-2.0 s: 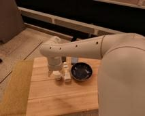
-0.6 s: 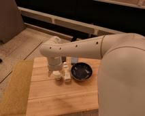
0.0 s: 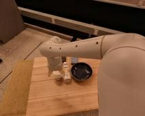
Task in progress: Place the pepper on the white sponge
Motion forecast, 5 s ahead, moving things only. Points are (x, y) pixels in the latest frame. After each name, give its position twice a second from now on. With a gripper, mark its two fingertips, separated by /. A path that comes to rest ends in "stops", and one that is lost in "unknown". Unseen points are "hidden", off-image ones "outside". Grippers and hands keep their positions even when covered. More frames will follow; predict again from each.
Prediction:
robot's right gripper: (50, 76)/(64, 75) (54, 66)/(67, 65) (54, 53)/(66, 48) (54, 50)/(64, 43) (56, 49)/(68, 46) (57, 51)/(68, 48) (51, 59)/(61, 55) (48, 61)/(58, 56) (42, 59)/(51, 53) (41, 59)/(51, 53) (45, 61)/(55, 58)

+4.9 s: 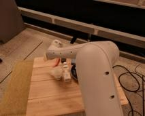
red chili pepper: (57, 62) (57, 62) (57, 62) (57, 62) (56, 64) (55, 64) (54, 59) (54, 55) (55, 54) (58, 53) hidden
robot's right gripper: (44, 61)/(54, 56) (47, 64)/(57, 61) (47, 64)/(58, 62) (47, 63)/(57, 61) (49, 64)/(59, 62) (52, 65)/(56, 64) (53, 62)/(54, 62) (53, 55)/(54, 55) (53, 55)/(54, 55) (61, 49)/(62, 49) (69, 48)/(70, 48)

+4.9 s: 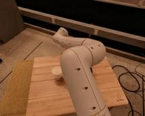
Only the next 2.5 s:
red chili pepper: hidden (72, 50) (72, 54) (73, 57) hidden hidden
robot's right gripper: (68, 47)/(69, 47) (72, 50)/(72, 50) (71, 54)/(71, 54) (74, 57)/(75, 57) (70, 58)/(77, 59) (67, 58)/(79, 59)

